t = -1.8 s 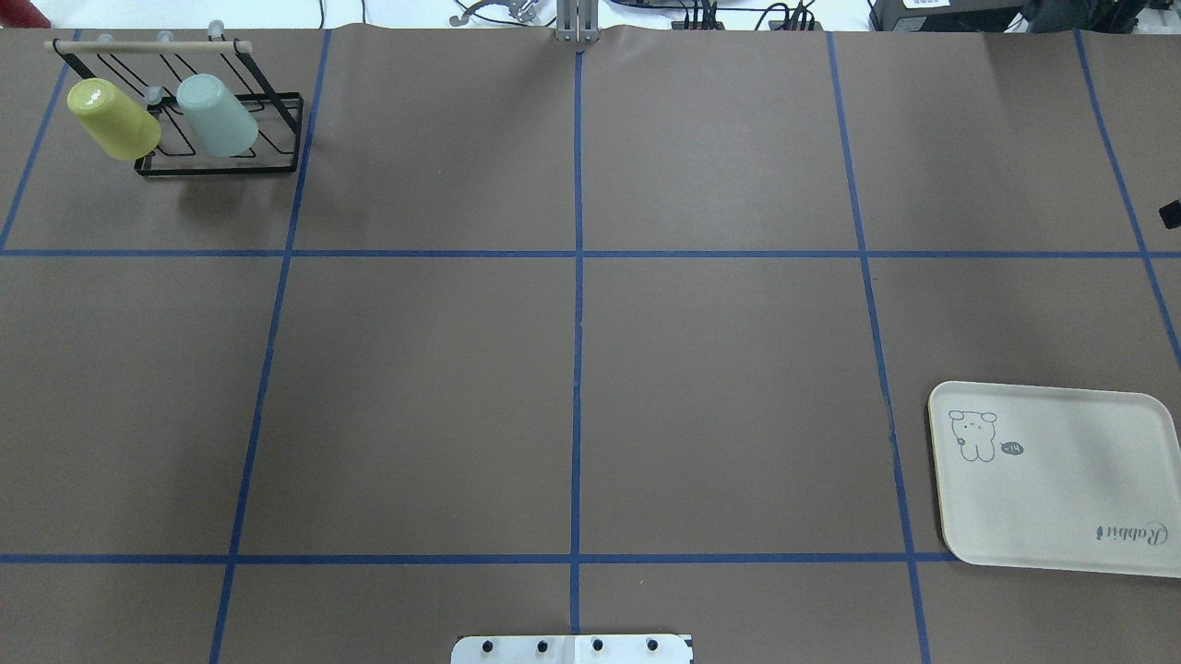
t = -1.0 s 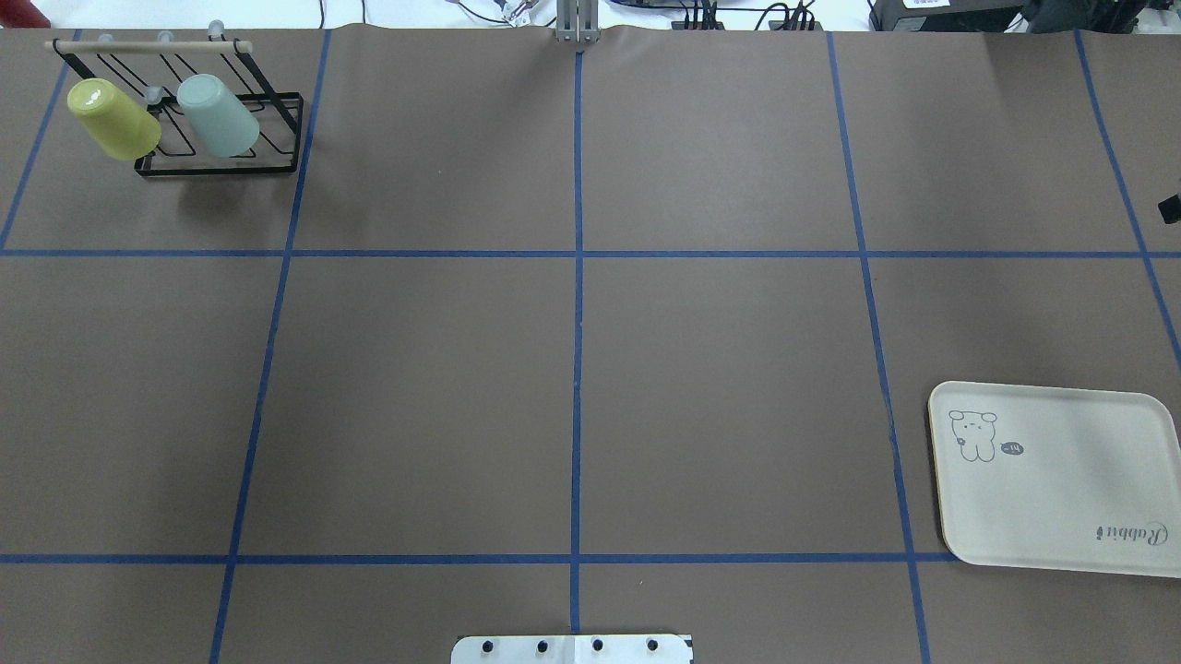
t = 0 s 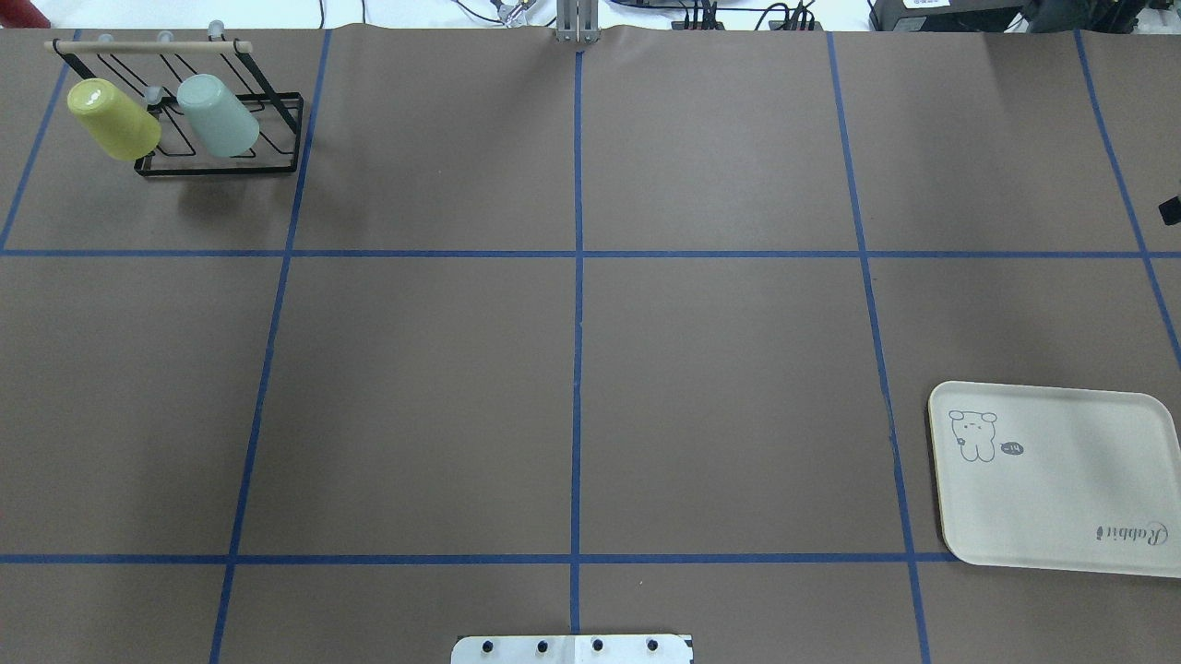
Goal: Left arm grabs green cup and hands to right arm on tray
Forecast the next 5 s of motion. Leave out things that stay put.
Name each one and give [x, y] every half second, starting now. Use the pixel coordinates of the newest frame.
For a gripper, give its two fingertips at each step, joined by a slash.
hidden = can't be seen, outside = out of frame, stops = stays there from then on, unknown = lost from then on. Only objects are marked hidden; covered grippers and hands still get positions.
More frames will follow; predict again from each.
pale green cup: [218, 116] [218, 116] [218, 116] [218, 116] [218, 116] [218, 116] [218, 116] [218, 116] [218, 116] [218, 116] [197, 95]
robot's left gripper: outside outside outside/[63, 152] [99, 131]/[178, 125] [149, 105]/[216, 112] [156, 100]/[227, 109] [166, 96]/[236, 104] [171, 95]/[240, 102] [177, 100]/[245, 107] [181, 103]/[245, 110] [178, 92]/[227, 97]
robot's right gripper: [1167, 216]/outside [1160, 220]/outside [1122, 239]/outside [1103, 243]/[1174, 230] [1092, 249]/[1162, 235] [1081, 254]/[1150, 239] [1076, 258]/[1144, 243] [1072, 262]/[1139, 246] stops

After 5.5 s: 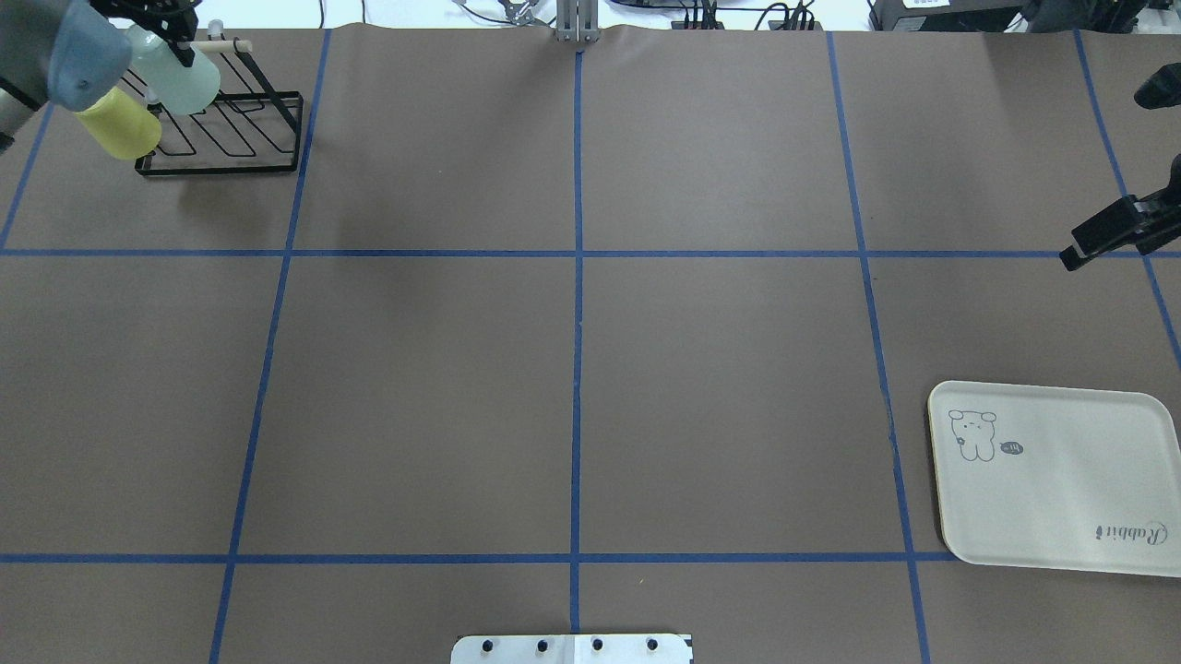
pale green cup: [175, 72] [179, 93] [319, 122] [490, 149] [559, 176] [559, 208] [550, 240] [575, 241] [607, 248] [656, 274] [682, 289]
robot's left gripper: [133, 58]/[188, 62] [116, 75]/[177, 78] [287, 121]/[346, 113] [459, 159]/[509, 125] [530, 194]/[571, 141] [529, 252]/[558, 186] [516, 274]/[539, 201] [539, 282]/[560, 208] [573, 286]/[595, 206] [627, 326]/[652, 244] [644, 327]/[668, 244]
robot's right gripper: [1068, 263]/[1136, 248] [1059, 253]/[1125, 236] [963, 254]/[1027, 241] [836, 238]/[895, 250] [747, 207]/[782, 252] [710, 217]/[710, 280] [713, 247]/[686, 318] [717, 248]/[680, 323] [705, 261]/[670, 334] [694, 270]/[660, 342] [684, 285]/[657, 345]

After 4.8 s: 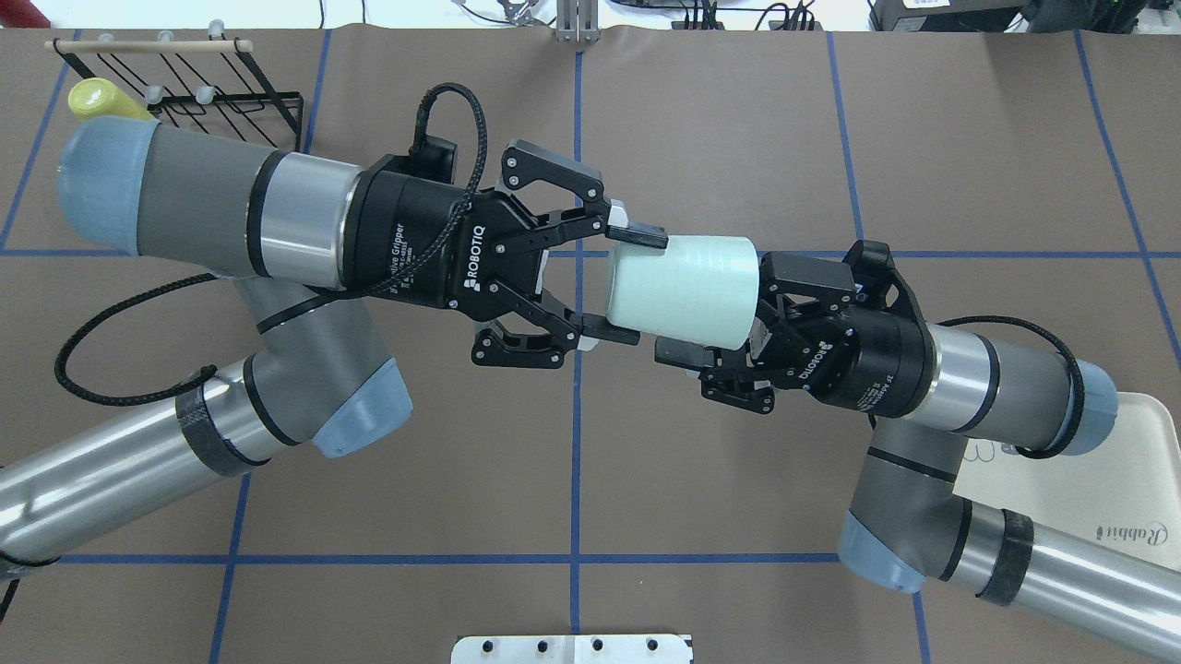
pale green cup: [685, 290] [678, 288] [671, 286] [702, 264] [752, 237] [797, 228] [886, 225] [971, 271] [1051, 355] [1087, 422] [1092, 450]
robot's left gripper: [643, 328]/[667, 245] [642, 326]/[666, 242] [620, 326]/[652, 205] [543, 236]/[571, 115] [416, 162]/[457, 66] [282, 88]/[325, 15] [184, 61]/[239, 16] [80, 78]/[147, 60] [20, 117]/[98, 111] outside/[77, 126] outside/[75, 125]
robot's right gripper: [686, 281]/[657, 346] [676, 300]/[660, 335] [670, 317]/[669, 320] [699, 298]/[698, 300] [764, 257]/[764, 259] [808, 240]/[809, 241] [913, 235]/[915, 236] [988, 251]/[990, 251] [1080, 355]/[1083, 355] [1116, 419]/[1118, 419] [1121, 448]/[1123, 447]

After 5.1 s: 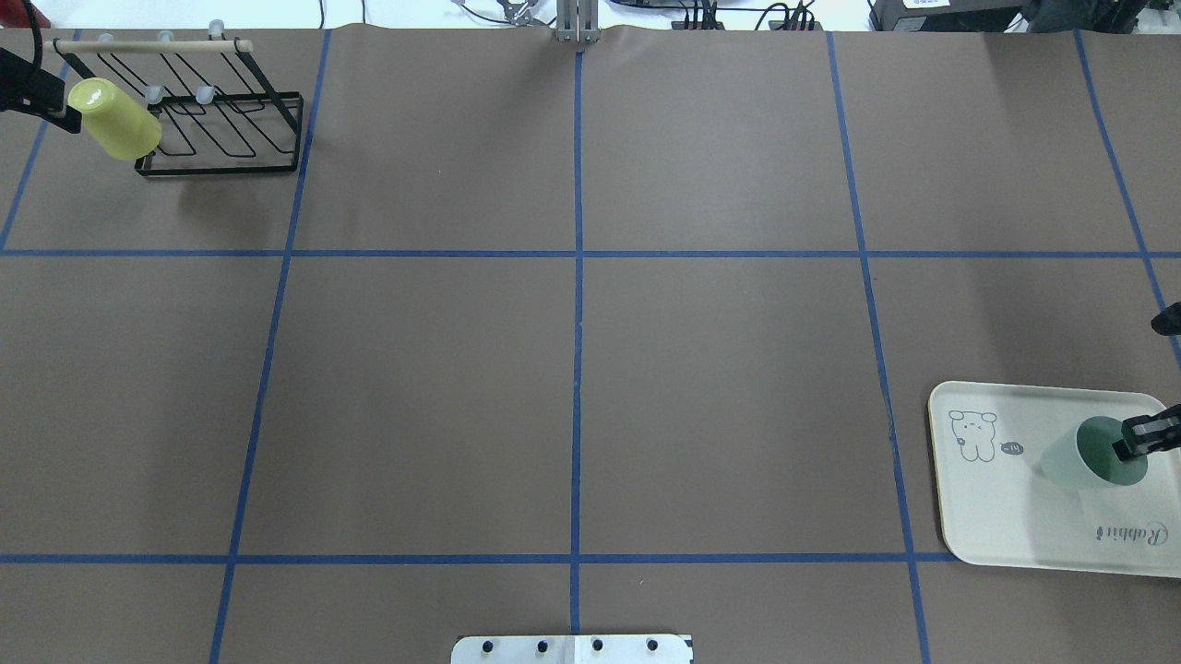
robot's left gripper: outside/[75, 125] outside/[75, 123] outside/[64, 131] outside outside outside outside outside outside outside outside
robot's right gripper: [1121, 451]/[1123, 450] [1117, 459]/[1123, 458] [1103, 436]/[1164, 427] [1178, 340]/outside outside outside outside outside [1179, 260]/outside [1165, 270]/outside outside

